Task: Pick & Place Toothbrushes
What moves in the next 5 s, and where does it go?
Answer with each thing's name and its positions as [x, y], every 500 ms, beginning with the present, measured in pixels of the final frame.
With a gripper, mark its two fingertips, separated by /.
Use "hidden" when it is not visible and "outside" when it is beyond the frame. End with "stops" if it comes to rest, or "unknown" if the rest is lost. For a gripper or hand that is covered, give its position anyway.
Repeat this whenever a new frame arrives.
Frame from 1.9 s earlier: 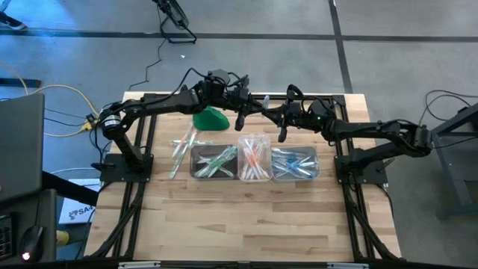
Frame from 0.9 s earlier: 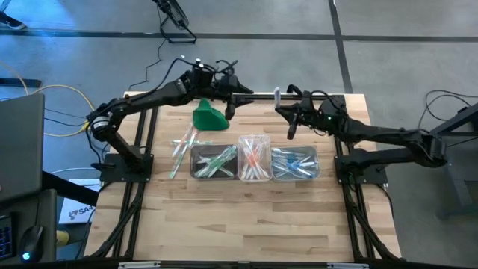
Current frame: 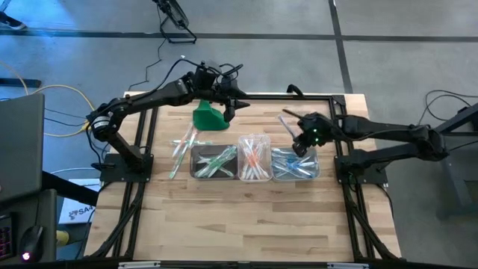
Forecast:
blue wrapped toothbrush: [288, 129] [291, 150] [292, 156] [292, 159] stops
robot's left gripper: [249, 97]/[250, 104] [249, 97]/[249, 105] [247, 99]/[248, 107] [247, 100]/[248, 107] [247, 100]/[248, 107] [247, 100]/[248, 107] [236, 108]/[237, 115] [206, 103]/[209, 110] [189, 114]/[194, 120] [174, 122]/[181, 126] [186, 122]/[191, 125]
robot's right gripper: [293, 138]/[294, 138] [302, 164]/[303, 163] [301, 164]/[301, 164] [300, 167]/[302, 162] [296, 161]/[297, 159] [276, 138]/[276, 138] [270, 121]/[270, 120] [275, 109]/[276, 109] [279, 103]/[279, 103] [274, 110]/[274, 110] [273, 109]/[273, 109]

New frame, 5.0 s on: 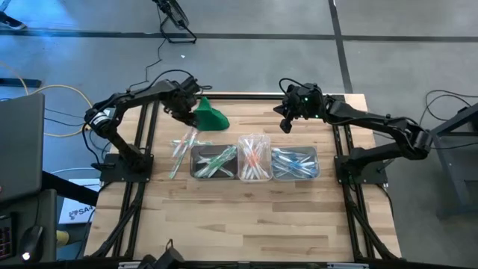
orange wrapped toothbrush: [182, 141] [182, 141] [181, 142] [179, 143] [179, 143] [179, 143] [180, 141] [180, 137] [188, 116] [208, 91] [226, 86]
robot's left gripper: [186, 122]/[191, 125] [184, 124]/[189, 126] [179, 134]/[185, 136] [183, 129]/[189, 132] [180, 134]/[185, 137] [180, 137]/[185, 139] [180, 137]/[184, 139] [182, 138]/[182, 138] [190, 117]/[191, 117] [212, 83]/[213, 83] [238, 85]/[238, 85]

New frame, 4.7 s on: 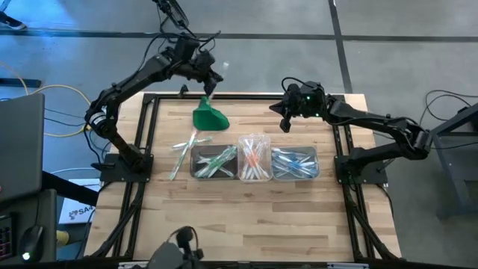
orange wrapped toothbrush: [217, 82] [231, 89] [245, 95] [255, 101] [255, 103] [255, 103] [255, 104] [255, 104] [255, 105] [255, 107] [257, 115]
robot's left gripper: [223, 80]/[223, 80] [247, 88]/[247, 89] [260, 98]/[260, 99] [260, 98]/[260, 99] [259, 101]/[259, 102] [259, 101]/[259, 102] [259, 101]/[259, 102] [258, 95]/[259, 102] [260, 93]/[260, 101] [255, 102]/[254, 110] [249, 102]/[249, 111]
robot's right gripper: [270, 107]/[270, 107] [265, 108]/[265, 108] [262, 111]/[262, 111] [257, 111]/[259, 104] [248, 110]/[250, 101] [249, 106]/[250, 103] [250, 105]/[250, 104] [250, 105]/[250, 105] [250, 105]/[250, 105] [250, 107]/[250, 107] [255, 111]/[255, 110]

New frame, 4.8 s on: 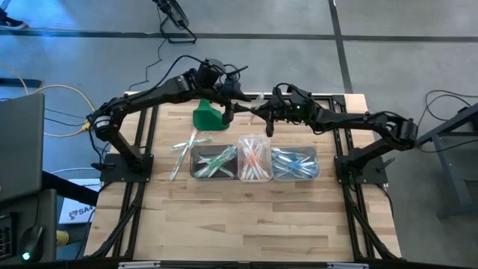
orange wrapped toothbrush: [255, 109] [259, 124] [262, 138] [258, 145] [256, 151] stops
robot's left gripper: [251, 101]/[251, 110] [249, 103]/[248, 111] [249, 103]/[248, 111] [248, 103]/[248, 111] [248, 104]/[248, 112] [247, 106]/[246, 113] [247, 106]/[246, 113] [247, 105]/[246, 113] [249, 103]/[249, 110] [230, 108]/[230, 111] [218, 115]/[218, 115]
robot's right gripper: [251, 110]/[251, 109] [264, 120]/[264, 120] [259, 142]/[259, 141] [255, 147]/[255, 146] [256, 151]/[257, 147] [260, 137]/[260, 132] [264, 123]/[264, 122] stops

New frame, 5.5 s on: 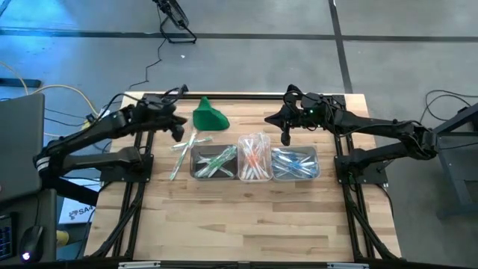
green wrapped toothbrush: [192, 143] [192, 143] [192, 143] [192, 143] [192, 143] [192, 143] [192, 140] [191, 136] [190, 132] [202, 118] [209, 116]
robot's left gripper: [188, 119]/[188, 119] [173, 135]/[173, 135] [173, 139]/[177, 142] [177, 142]/[182, 147] [177, 141]/[182, 146] [177, 143]/[181, 148] [179, 145]/[181, 148] [179, 146]/[179, 146] [178, 140]/[178, 140] [185, 128]/[185, 128] [201, 120]/[201, 120]

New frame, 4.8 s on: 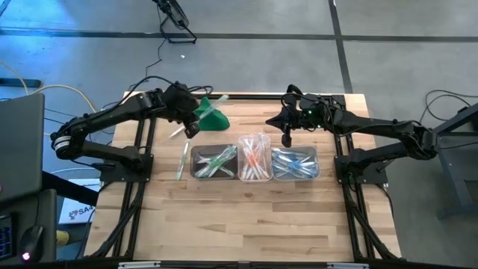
green wrapped toothbrush: [209, 110] [209, 124] [213, 146] [216, 156] stops
robot's left gripper: [199, 119]/[199, 119] [200, 130]/[200, 130] [201, 153]/[201, 153] [201, 153]/[201, 153] [201, 157]/[201, 157] [201, 158]/[201, 159] [200, 152]/[200, 159] [201, 144]/[202, 152] [179, 144]/[184, 149] [168, 149]/[175, 150] [171, 150]/[178, 151]

